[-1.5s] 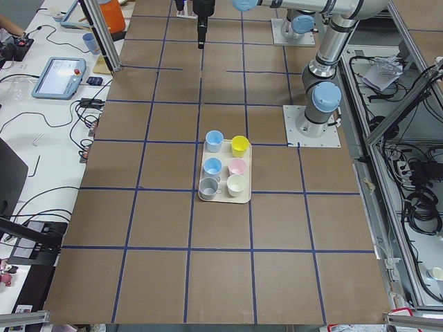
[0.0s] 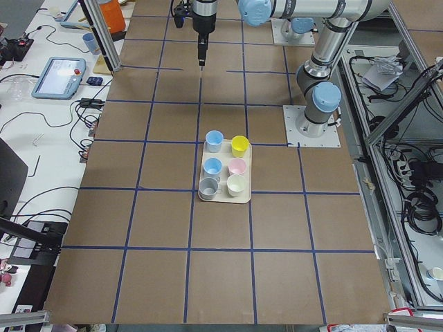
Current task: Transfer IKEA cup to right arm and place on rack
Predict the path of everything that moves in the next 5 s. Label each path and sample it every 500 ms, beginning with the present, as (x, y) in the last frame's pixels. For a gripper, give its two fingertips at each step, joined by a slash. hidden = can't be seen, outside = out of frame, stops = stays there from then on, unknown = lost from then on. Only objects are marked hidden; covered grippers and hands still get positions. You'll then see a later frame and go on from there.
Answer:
robot's left gripper: (202, 66)/(203, 51) (208, 100)/(208, 82) (229, 165)/(229, 144) (240, 199)/(240, 177) (236, 206)/(237, 184) (234, 206)/(235, 185) (235, 206)/(236, 187) (235, 200)/(236, 195) (235, 196)/(235, 195) (229, 180)/(229, 179) (209, 136)/(209, 135)

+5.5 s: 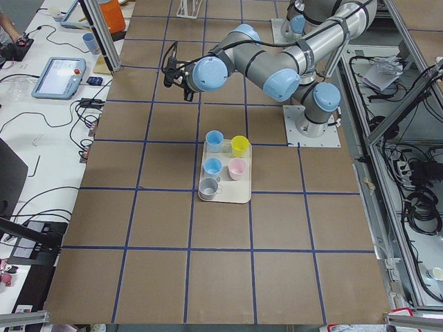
robot's left gripper: (187, 84)/(187, 83) (177, 31)/(177, 30) (187, 4)/(187, 3) outside outside outside stops

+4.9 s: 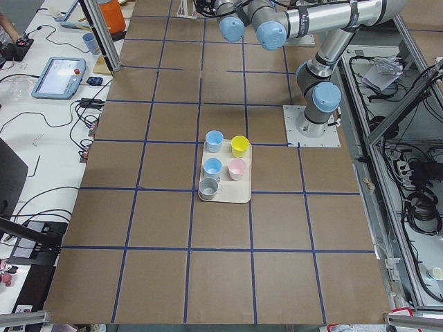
robot's left gripper: outside outside outside outside outside outside (218, 11)/outside (218, 46)/(219, 24) (214, 57)/(217, 40) (209, 52)/(208, 38) (203, 46)/(202, 31)

